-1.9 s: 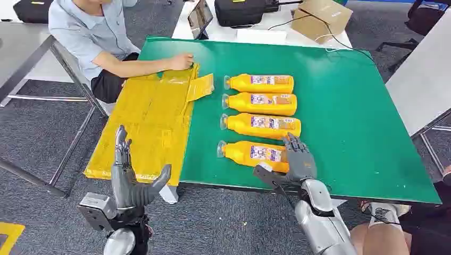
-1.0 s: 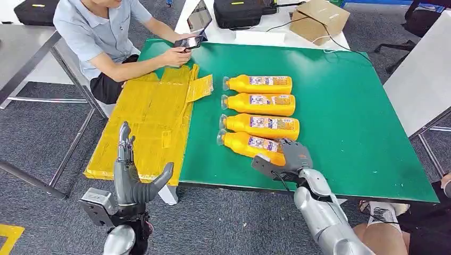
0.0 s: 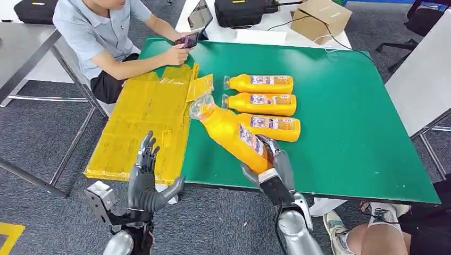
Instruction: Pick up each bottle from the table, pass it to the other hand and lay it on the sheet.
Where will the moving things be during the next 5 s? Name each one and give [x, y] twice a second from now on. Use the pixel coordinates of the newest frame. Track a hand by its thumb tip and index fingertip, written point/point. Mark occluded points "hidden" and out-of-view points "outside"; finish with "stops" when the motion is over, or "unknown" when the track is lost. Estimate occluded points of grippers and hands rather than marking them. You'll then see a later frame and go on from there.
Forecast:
orange detergent bottle: [235, 137] [213, 145] [190, 154] [168, 157] [144, 139] [137, 126] [151, 133] [155, 149] [157, 150] [158, 149] [156, 142]
orange detergent bottle: [261, 127] [261, 127] [261, 127] [261, 127] [261, 127] [261, 127] [261, 127] [261, 127] [262, 128] [264, 138] [266, 151]
left robot hand: [182, 178]/[151, 132] [185, 177]/[160, 135] [188, 176]/[169, 138] [187, 171]/[169, 140] [167, 151]/[135, 133] [157, 139]/[129, 120] [164, 147]/[155, 117] [169, 160]/[163, 134] [172, 158]/[163, 132] [175, 158]/[166, 124] [167, 155]/[150, 114]
right robot hand: [242, 166]/[258, 136] [222, 178]/[233, 138] [201, 190]/[208, 141] [189, 198]/[193, 143] [214, 194]/[222, 141] [236, 187]/[247, 137] [244, 182]/[252, 131] [236, 183]/[238, 132] [232, 183]/[234, 133] [232, 183]/[234, 134] [237, 182]/[240, 135]
human hand (seated helper's right) on the left: [184, 44]/[190, 50] [184, 46]/[190, 51] [185, 47]/[190, 51] [185, 48]/[190, 52] [184, 48]/[188, 52] [180, 49]/[185, 54] [193, 50]/[199, 56] [225, 81]/[230, 91] [235, 105]/[240, 116] [235, 119]/[240, 128] [223, 125]/[227, 136]
human hand (seated helper's left) on the right: [192, 33]/[198, 33] outside outside outside outside [184, 47]/[192, 48] [193, 59]/[203, 62] [194, 60]/[203, 63] stops
human hand with red bracelet on the right: outside outside outside outside outside outside [399, 203]/[384, 202] [398, 205]/[374, 200] [424, 203]/[391, 197] outside outside

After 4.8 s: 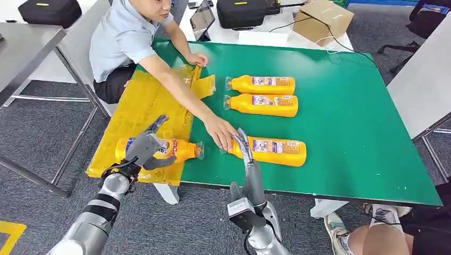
orange detergent bottle: [158, 149] [154, 127] [149, 104] [158, 70] stops
orange detergent bottle: [266, 150] [266, 153] [266, 157] [266, 157] [266, 157] [262, 153] [257, 150] [248, 144] [228, 144] [205, 155] [181, 165]
left robot hand: [175, 158]/[166, 116] [152, 150]/[119, 108] [129, 142]/[72, 100] [129, 148]/[74, 105] [141, 151]/[94, 108] [147, 151]/[104, 108] [149, 152]/[109, 108] [152, 158]/[116, 118] [163, 167]/[132, 128] [176, 172]/[150, 128] [189, 177]/[168, 129]
right robot hand: [233, 183]/[234, 135] [246, 181]/[252, 137] [258, 179]/[271, 139] [273, 183]/[288, 147] [279, 176]/[292, 139] [270, 166]/[284, 135] [265, 160]/[276, 136] [260, 162]/[267, 136] [243, 169]/[248, 137] [224, 177]/[225, 143] [205, 186]/[203, 148]
human hand (seated helper's right) on the left: [233, 130]/[237, 141] [201, 115]/[205, 125] [169, 100]/[173, 110] [172, 61]/[179, 69] [184, 80]/[188, 84] [185, 85]/[188, 90] stops
human hand (seated helper's left) on the right: [197, 63]/[204, 66] [197, 62]/[205, 65] [197, 61]/[205, 64] [193, 55]/[200, 59] [177, 53]/[183, 57] [174, 55]/[180, 59] [173, 57]/[178, 61] [172, 56]/[178, 60] stops

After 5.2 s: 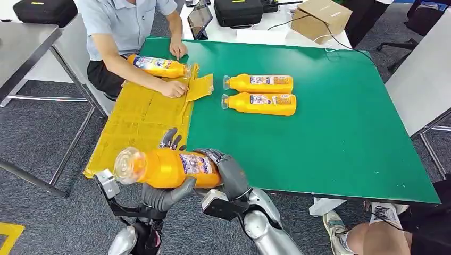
orange detergent bottle: [173, 169] [175, 164] [171, 156] [149, 124] [158, 135] [160, 145] [162, 147] [163, 147] [162, 146] [158, 138] [152, 106]
orange detergent bottle: [260, 104] [260, 104] [260, 104] [260, 104] [260, 104] [260, 104] [261, 123] [260, 140] [259, 146] stops
left robot hand: [193, 179]/[174, 129] [192, 173]/[182, 143] [189, 158]/[173, 135] [165, 135]/[142, 107] [172, 143]/[163, 119] [174, 156]/[172, 130] [185, 157]/[176, 122] [163, 133]/[138, 105] [126, 129]/[88, 108] [121, 137]/[74, 111] [124, 137]/[79, 111]
right robot hand: [199, 189]/[195, 150] [194, 192]/[193, 142] [208, 192]/[193, 142] [230, 166]/[242, 120] [236, 164]/[245, 115] [233, 165]/[239, 115] [230, 166]/[235, 117] [218, 171]/[234, 123] [240, 172]/[258, 133] [269, 170]/[284, 133] [269, 165]/[283, 131]
human hand (seated helper's right) on the left: [185, 84]/[188, 89] [185, 84]/[189, 89] [184, 83]/[187, 88] [179, 82]/[182, 86] [178, 80]/[181, 84] [220, 83]/[225, 92] [235, 106]/[238, 118] [233, 123]/[237, 136] [217, 128]/[216, 139] [178, 130]/[181, 140] [171, 99]/[169, 111]
human hand with red bracelet on the right: outside outside outside [445, 239]/[435, 240] [412, 221]/[387, 221] [422, 214]/[390, 218] outside outside outside outside [431, 172]/[420, 158]

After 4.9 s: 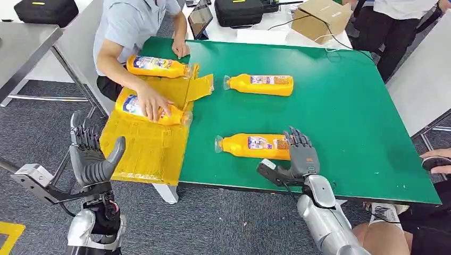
orange detergent bottle: [152, 109] [152, 93] [151, 80] stops
orange detergent bottle: [259, 146] [257, 145] [253, 144] [240, 138] [223, 123] [199, 131] [171, 157] [163, 159] [165, 155] [163, 135] [160, 131]
left robot hand: [122, 137]/[76, 112] [132, 133]/[91, 107] [139, 131]/[102, 103] [139, 133]/[100, 106] [154, 148]/[115, 116] [195, 180]/[165, 132] [197, 178]/[167, 131] [191, 169]/[177, 130] [190, 167]/[179, 139] [183, 150]/[150, 127] [173, 141]/[161, 116]
right robot hand: [271, 166]/[285, 131] [263, 160]/[276, 131] [256, 155]/[267, 131] [251, 152]/[257, 130] [232, 150]/[242, 120] [204, 158]/[216, 124] [184, 178]/[182, 140] [182, 180]/[173, 140] [187, 182]/[178, 139] [208, 176]/[216, 124] [214, 175]/[216, 122]
human hand (seated helper's right) on the left: [173, 103]/[170, 116] [165, 82]/[166, 94] [151, 75]/[154, 85] [120, 111]/[121, 119] [124, 111]/[125, 118] stops
human hand with red bracelet on the right: [432, 170]/[421, 156] [426, 178]/[418, 164] [422, 184]/[415, 170] outside outside outside outside outside outside outside [405, 213]/[383, 211]

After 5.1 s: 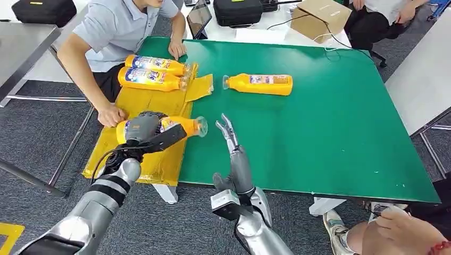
orange detergent bottle: [159, 130] [160, 146] [163, 145] [163, 145] [163, 145] [163, 145] [163, 145] [151, 108] [149, 95] stops
orange detergent bottle: [259, 84] [259, 84] [260, 85] [260, 85] [260, 97] [260, 147] [256, 151] [256, 151] [255, 150] [252, 145] [248, 141]
left robot hand: [171, 139]/[163, 113] [175, 155]/[166, 130] [176, 157]/[179, 122] [177, 147]/[166, 111] [146, 120]/[102, 86] [148, 151]/[101, 113] [159, 163]/[118, 120] [165, 163]/[125, 119] [168, 160]/[133, 117] [171, 158]/[139, 116] [173, 159]/[143, 116]
right robot hand: [216, 175]/[216, 122] [217, 176]/[214, 122] [218, 175]/[214, 123] [222, 175]/[224, 124] [240, 178]/[265, 124] [250, 174]/[284, 132] [256, 173]/[283, 136] [262, 170]/[283, 135] [262, 160]/[278, 131] [258, 153]/[271, 129] [259, 155]/[268, 132]
human hand (seated helper's right) on the left: [123, 111]/[125, 118] [123, 111]/[125, 118] [125, 110]/[127, 117] [147, 103]/[149, 110] [234, 88]/[237, 98] [227, 136]/[226, 149] [221, 130]/[214, 148] [183, 101]/[185, 114] [164, 97]/[166, 108] [125, 129]/[124, 138] [127, 130]/[126, 139]
human hand (seated helper's left) on the right: [171, 54]/[177, 58] [171, 54]/[178, 58] [173, 55]/[179, 59] [172, 54]/[178, 58] [172, 53]/[178, 57] [173, 54]/[179, 58] [173, 54]/[179, 58] [172, 54]/[178, 58] [172, 54]/[178, 58] [167, 45]/[173, 48] [153, 5]/[157, 1]
human hand with red bracelet on the right: [405, 213]/[383, 211] [412, 208]/[383, 208] [438, 209]/[422, 208] outside outside outside outside [444, 180]/[428, 165] [429, 186]/[416, 171] [428, 193]/[419, 177] [434, 189]/[422, 176]

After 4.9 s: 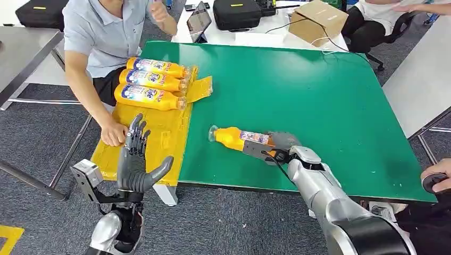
orange detergent bottle: [249, 142] [243, 134] [237, 125] [212, 133] [167, 161] [165, 164] [164, 160] [160, 138] [160, 139] [159, 144] [161, 145]
left robot hand: [171, 157]/[141, 114] [180, 168]/[149, 122] [188, 179]/[157, 130] [195, 185]/[165, 133] [197, 183]/[172, 128] [192, 180]/[173, 135] [186, 175]/[168, 142] [174, 155]/[144, 130] [173, 152]/[158, 126] [173, 154]/[168, 130] [183, 156]/[179, 121]
right robot hand: [261, 155]/[268, 132] [251, 154]/[264, 129] [241, 154]/[259, 125] [223, 164]/[237, 131] [196, 189]/[193, 147] [186, 198]/[184, 149] [183, 201]/[183, 148] [204, 187]/[203, 140] [207, 183]/[202, 137] stops
human hand (seated helper's right) on the left: [127, 130]/[125, 139] [127, 130]/[126, 139] [127, 129]/[126, 138] [127, 129]/[126, 138] [124, 125]/[122, 134] [120, 113]/[118, 120] [118, 103]/[116, 110] stops
human hand (seated helper's left) on the right: [154, 6]/[159, 1] [147, 5]/[148, 1] [140, 4]/[138, 1] [136, 4]/[131, 1] [137, 5]/[130, 1] [139, 4]/[137, 8] [143, 2]/[142, 15] [150, 1]/[137, 11] [148, 1]/[144, 5] [148, 1]/[149, 2] outside
human hand with red bracelet on the right: [434, 189]/[422, 176] outside outside outside outside outside outside outside outside [412, 223]/[381, 224] outside

